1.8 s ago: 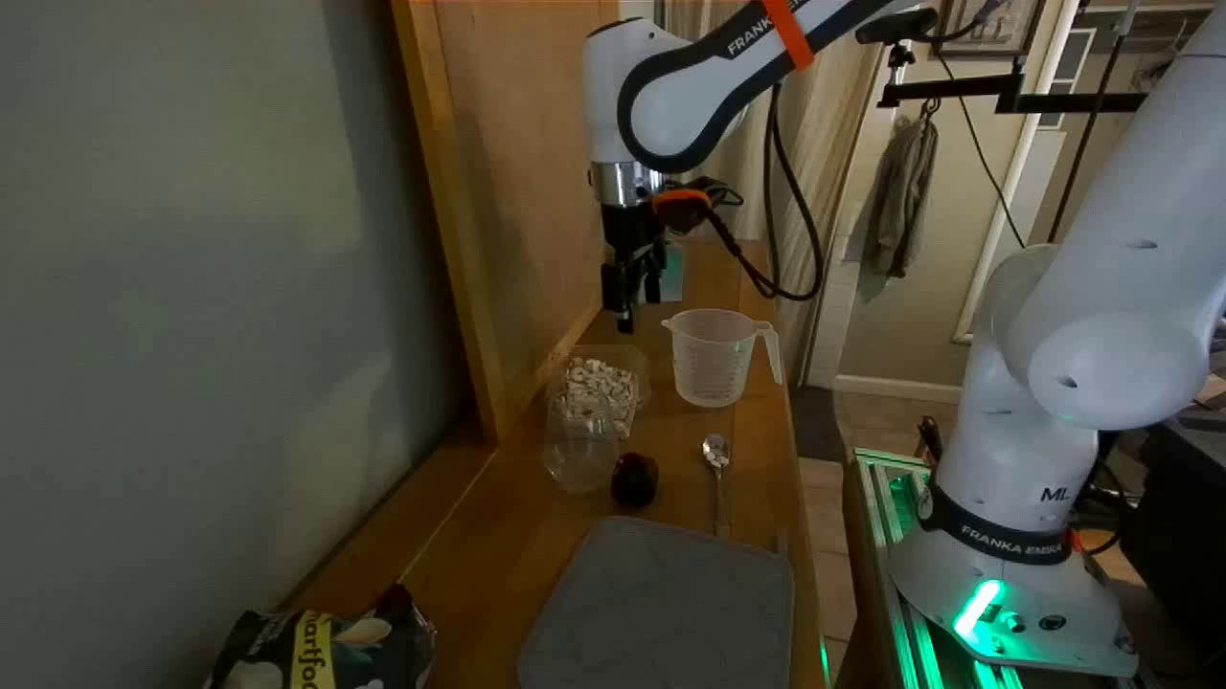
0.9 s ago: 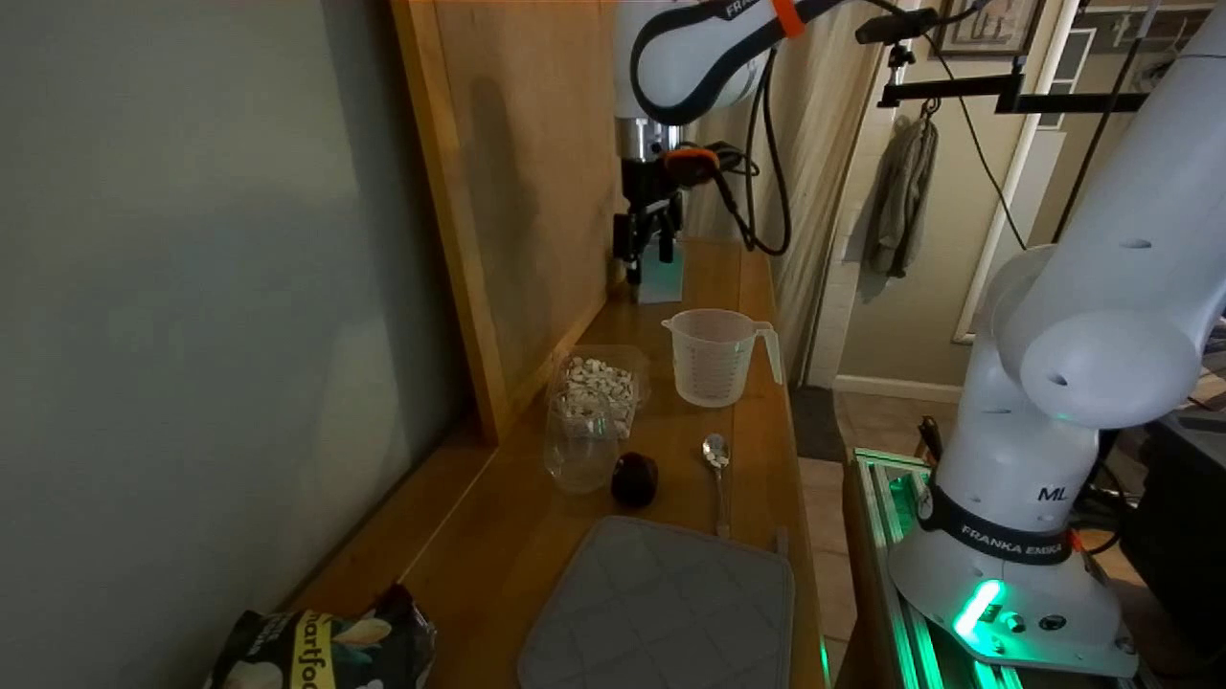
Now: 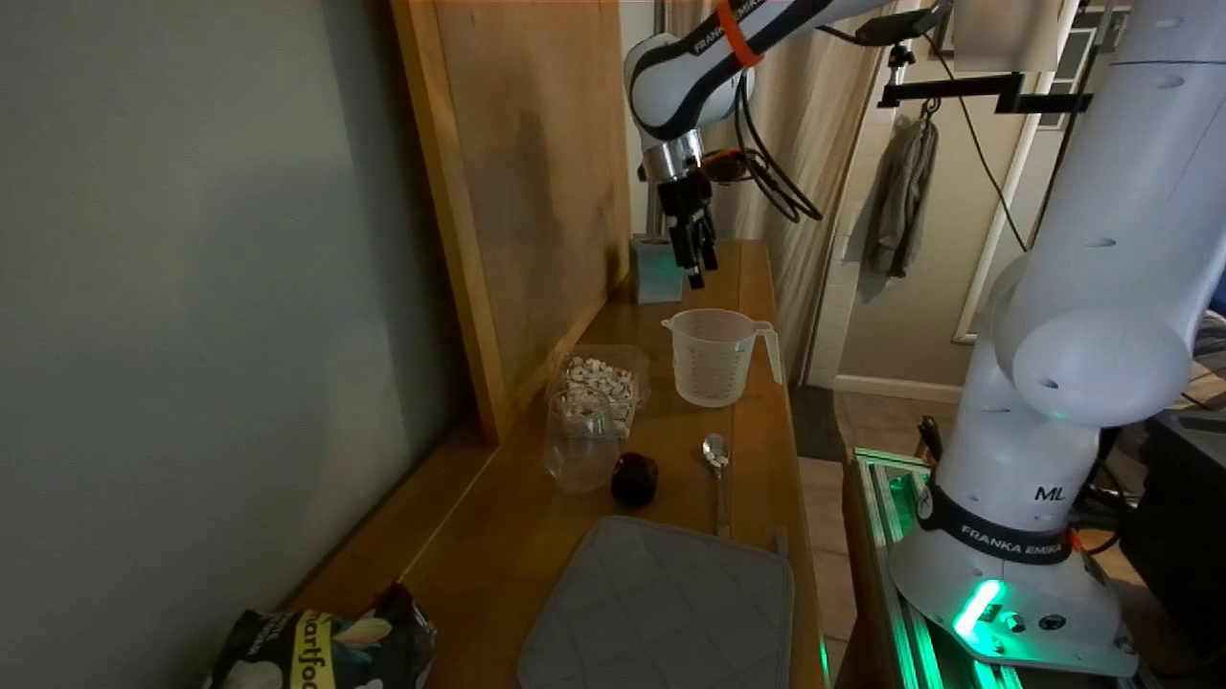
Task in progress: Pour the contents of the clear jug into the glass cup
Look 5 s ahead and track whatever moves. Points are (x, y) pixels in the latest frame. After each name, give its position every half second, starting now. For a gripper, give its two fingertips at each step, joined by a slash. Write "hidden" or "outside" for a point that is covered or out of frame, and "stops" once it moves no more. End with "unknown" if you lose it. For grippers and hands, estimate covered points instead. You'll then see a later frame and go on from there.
gripper: (713, 268)/(700, 287) (716, 280)/(706, 299) (726, 292)/(717, 310) (726, 305)/(719, 321) (722, 315)/(719, 321) (719, 320)/(718, 321) (716, 319)/(716, 320) (706, 316)/(705, 317) (704, 316)/(704, 318) (702, 312)/(700, 324) (695, 317)/(695, 330)

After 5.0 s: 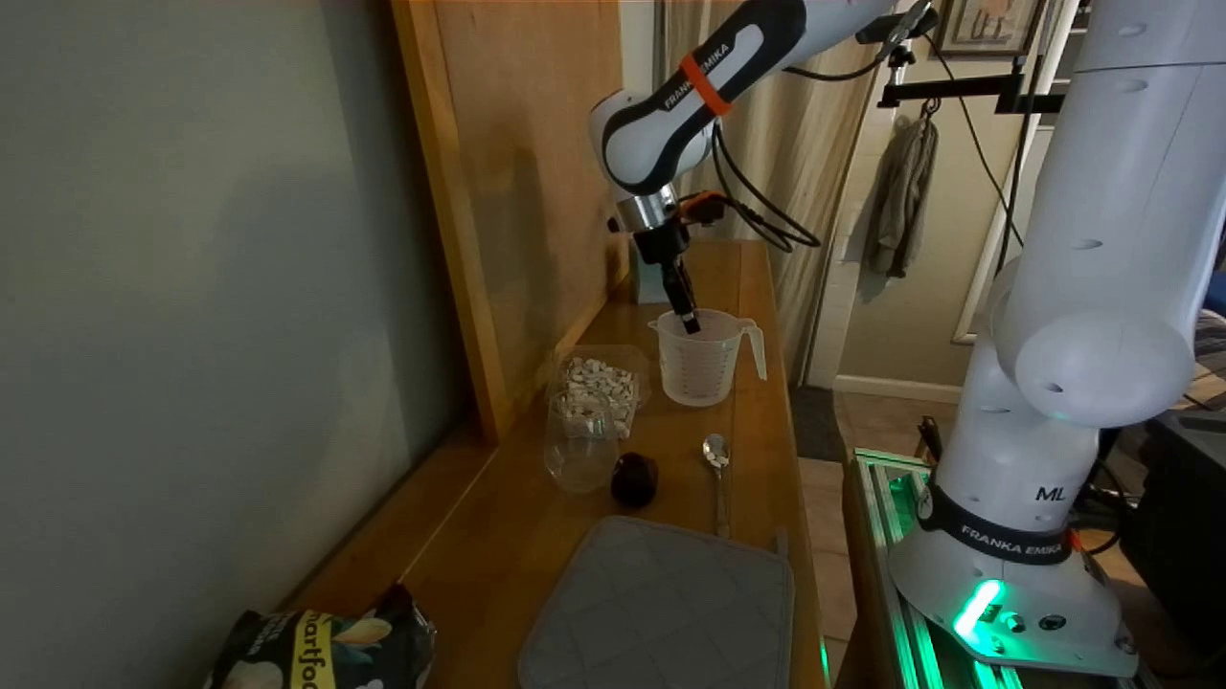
clear plastic measuring jug: (701, 356) (697, 360) (696, 360) (695, 360) (697, 359) (697, 353) (688, 343) (685, 333) (672, 337) stops
gripper: (695, 317)/(695, 330) (693, 325)/(693, 327) (692, 325)/(692, 326) (689, 322)/(689, 323) (684, 325)/(684, 326) (681, 318)/(682, 319) (666, 308)/(667, 309) (656, 299)/(657, 300) (638, 308)/(640, 309) stops

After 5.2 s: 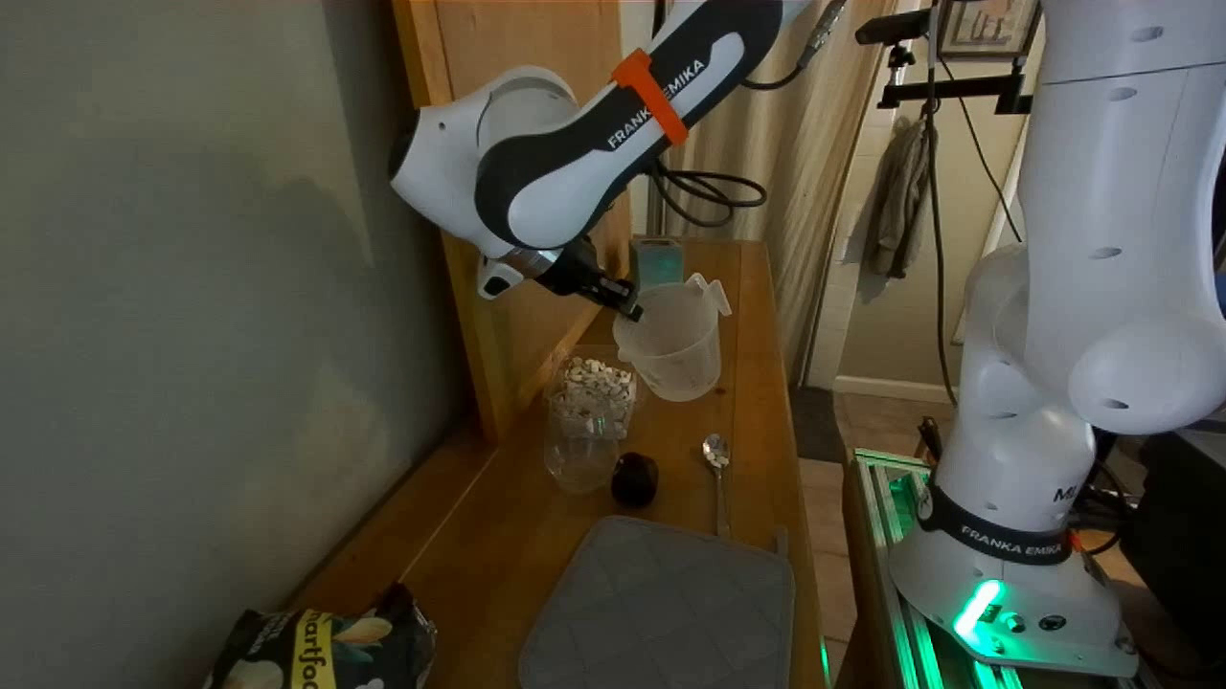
clear plastic measuring jug: (672, 339) (672, 339) (663, 337) (654, 335) (645, 334) (636, 337) (631, 338) (625, 337) (620, 335) (613, 332) (606, 330)
clear plastic container of white snacks: (598, 389) (598, 389) (598, 389) (593, 387) (588, 386) (581, 385) (576, 387) stops
gripper: (634, 312)/(636, 312) (630, 313)/(633, 314) (620, 311)/(622, 311) (611, 311)/(613, 311) (600, 310)/(603, 311) (590, 313)/(592, 314) (586, 314)/(589, 315) (581, 314)/(584, 316) (575, 313)/(577, 314) (568, 311)/(571, 312) (559, 310)/(562, 311)

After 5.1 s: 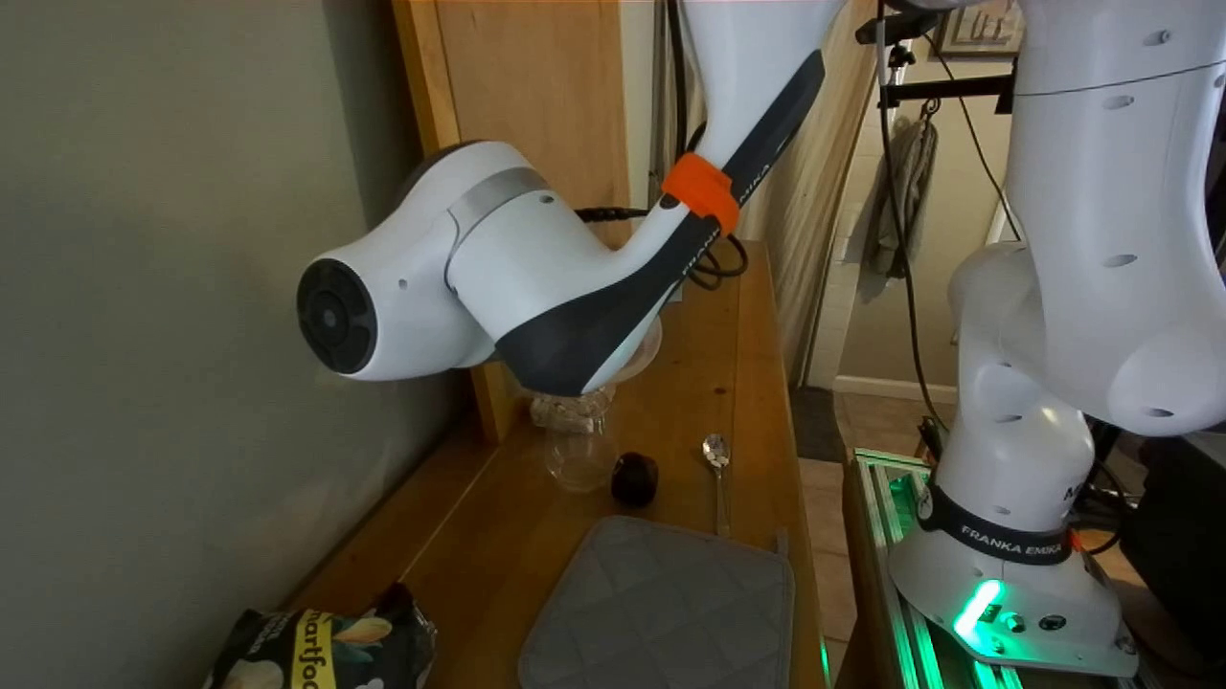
gripper: (559, 310)/(562, 311) (557, 310)/(560, 311) (556, 311)/(559, 312) (550, 310)/(553, 311) (546, 309)/(549, 310) (543, 312)/(546, 313) (541, 311)/(544, 312) (535, 309)/(539, 310) stops

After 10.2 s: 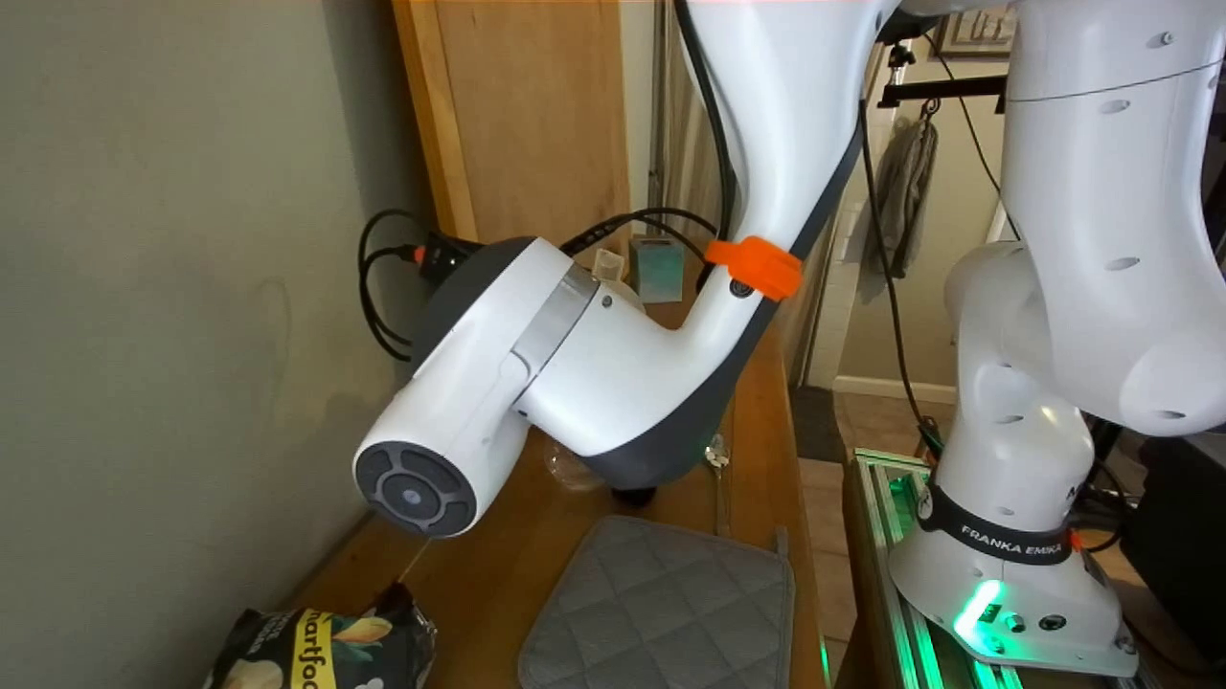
clear plastic measuring jug: (592, 322) (594, 315) (599, 307) (618, 302) (653, 292) (690, 281) (704, 283) (706, 291) (708, 298) (703, 313) (695, 327)
gripper: (534, 311)/(537, 312) (543, 309)/(546, 310) (551, 304)/(554, 305) (571, 282)/(573, 283) (620, 251)/(622, 253) (669, 238)/(671, 239) (696, 236)/(697, 238) (710, 246)/(710, 247) (715, 260)/(715, 261) (705, 277)/(704, 278) (705, 294)/(704, 295)

